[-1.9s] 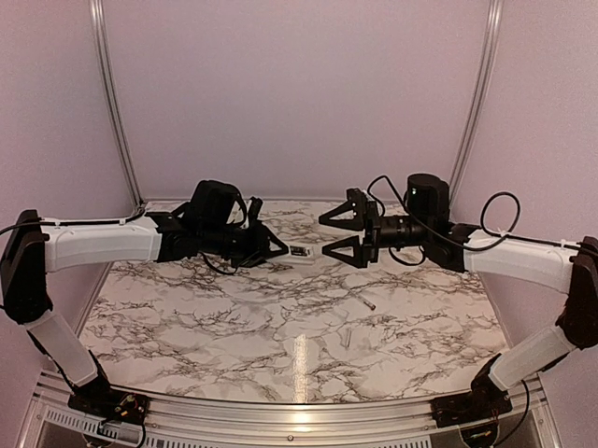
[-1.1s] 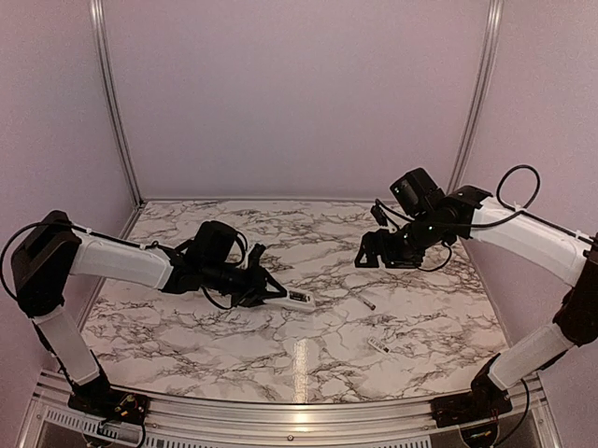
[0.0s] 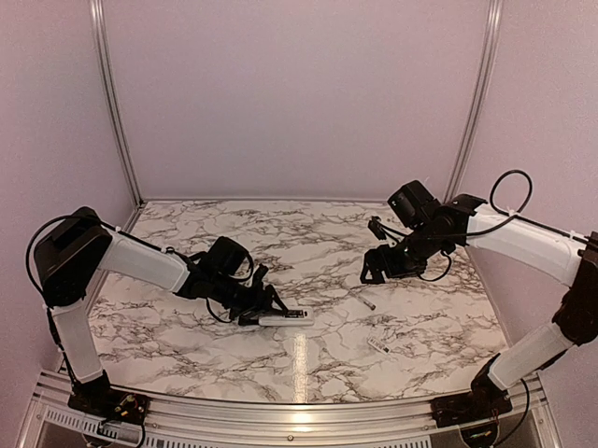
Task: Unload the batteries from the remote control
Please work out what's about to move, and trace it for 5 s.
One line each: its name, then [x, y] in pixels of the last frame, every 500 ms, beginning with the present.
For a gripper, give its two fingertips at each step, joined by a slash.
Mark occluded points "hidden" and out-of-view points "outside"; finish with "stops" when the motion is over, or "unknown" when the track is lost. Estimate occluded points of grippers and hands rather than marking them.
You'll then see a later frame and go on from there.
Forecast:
small clear-handled screwdriver: [361, 299] [361, 299] [361, 299] [361, 299] [360, 299] [357, 295] [343, 275] [326, 254] [318, 234] [315, 222] [315, 221]
robot's left gripper: [269, 320]/[287, 312] [254, 309]/[282, 304] [235, 276]/[267, 276] [227, 263]/[258, 265] [228, 264]/[257, 266] [239, 262]/[267, 264] [248, 262]/[273, 256] [238, 234]/[257, 218] [254, 212]/[267, 193] [283, 204]/[295, 187] [298, 202]/[303, 196]
robot's right gripper: [361, 280]/[389, 275] [358, 281]/[384, 274] [354, 298]/[380, 287] [355, 307]/[377, 295] [361, 306]/[371, 300] [361, 304]/[364, 302] [349, 282]/[353, 280] [326, 268]/[329, 266] [325, 250]/[328, 248] [322, 237]/[325, 234] [321, 237]/[324, 234]

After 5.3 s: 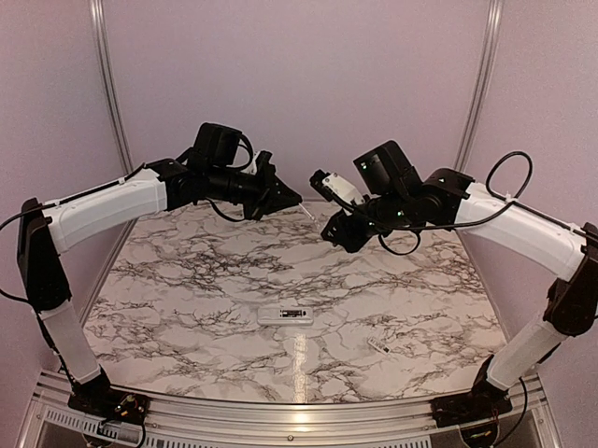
small clear-handled screwdriver: [316, 220] [318, 218] [319, 205] [318, 181] [316, 167] [316, 166] [319, 169] [320, 170] [320, 169] [320, 165] [317, 184]
robot's left gripper: [300, 201]/[300, 201] [303, 199]/[303, 199] [298, 190]/[298, 189] [290, 158]/[290, 157] [287, 147]/[287, 147] [285, 149]/[285, 148] [289, 152]/[289, 152] [292, 153]/[292, 152] [292, 152]/[292, 152] [292, 154]/[293, 147] [277, 182]/[285, 151]
robot's right gripper: [323, 236]/[326, 233] [316, 240]/[334, 229] [324, 192]/[352, 199] [328, 160]/[335, 188] [337, 139]/[331, 167] [329, 149]/[326, 169] [321, 159]/[321, 170] [320, 163]/[320, 170] [318, 163]/[319, 169] [319, 160]/[319, 165] [318, 180]/[319, 183]

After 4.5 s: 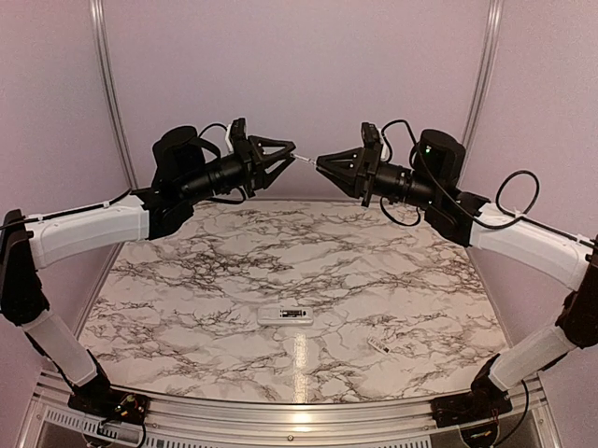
small clear-handled screwdriver: [320, 165] [317, 184] [322, 200] [331, 237] [320, 276] [320, 288] [316, 291] [313, 293] stops
robot's left gripper: [293, 157]/[293, 146] [274, 183]/[283, 152] [242, 205]/[261, 183] [234, 267]/[259, 258] [245, 301]/[269, 296] [246, 311]/[268, 308] [247, 317]/[267, 315] [251, 314]/[269, 312] [252, 317]/[269, 316] stops
robot's right gripper: [319, 160]/[319, 165] [318, 181]/[319, 185] [328, 192]/[330, 193] [333, 239]/[336, 239] [319, 280]/[323, 279] [319, 291]/[323, 290] [313, 294]/[317, 293] [309, 295]/[313, 294] stops

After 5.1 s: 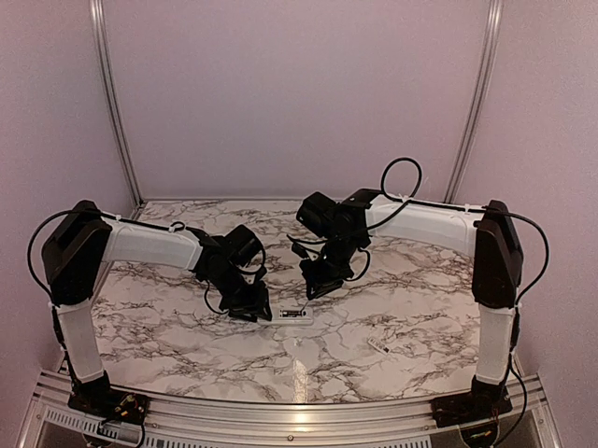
small clear-handled screwdriver: [313, 295] [313, 296] [315, 297] [319, 296] [321, 295] [322, 295] [324, 297] [327, 299] stops
robot's right gripper: [309, 298]/[314, 297] [309, 299]/[314, 298] [311, 299]/[315, 298] [316, 298]/[320, 298] [317, 297]/[321, 297] [317, 297]/[321, 296] [320, 299]/[322, 299] [322, 301]/[324, 301] [323, 304]/[325, 304] stops

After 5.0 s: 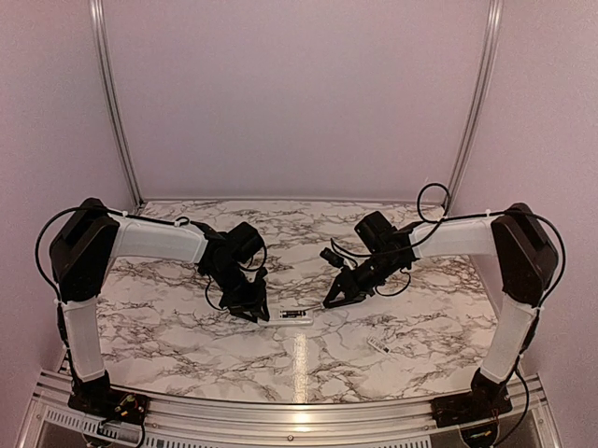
small clear-handled screwdriver: [329, 303] [329, 303] [329, 302] [315, 313] [313, 312] [313, 312] [315, 299] [310, 263] [307, 218] [305, 212] [305, 209]
black battery: [292, 315] [292, 315] [292, 315] [288, 332] [289, 337] stops
robot's left gripper: [258, 321]/[268, 320] [258, 321]/[268, 320] [258, 321]/[268, 320] [258, 320]/[268, 319] [258, 320]/[268, 319] [259, 317]/[270, 316] [251, 288]/[280, 286] [264, 252]/[286, 242] [273, 221]/[283, 208] [286, 210]/[289, 201] [292, 208]/[293, 206]
robot's right gripper: [324, 306]/[326, 306] [324, 305]/[327, 305] [324, 305]/[327, 305] [315, 312]/[316, 313] [313, 311]/[315, 311] [314, 311]/[316, 311] [316, 299]/[318, 299] [312, 269]/[314, 269] [308, 218]/[309, 218] [306, 213]/[306, 213] [306, 210]/[306, 211]

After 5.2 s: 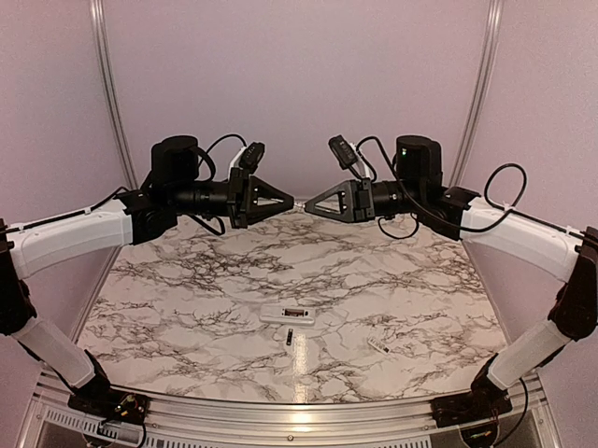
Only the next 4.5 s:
small clear-handled screwdriver: [305, 206] [303, 199] [303, 195] [303, 193] [306, 202] [312, 225] [320, 243] [325, 248] [327, 247] [330, 250]
robot's left gripper: [293, 204]/[293, 203] [295, 198]/[296, 197] [294, 193]/[295, 191] [293, 190]/[294, 189] [282, 205]/[290, 188] [248, 258]/[260, 247] [251, 322]/[264, 317] [255, 335]/[271, 331] [267, 331]/[282, 327] [267, 328]/[281, 325]
robot's right gripper: [306, 207]/[306, 208] [302, 200]/[303, 205] [302, 194]/[302, 198] [302, 191]/[302, 192] [303, 202]/[303, 203] [313, 221]/[314, 221] [318, 244]/[320, 243] [321, 251]/[323, 250] [323, 249]/[325, 248] [326, 251]/[328, 251]

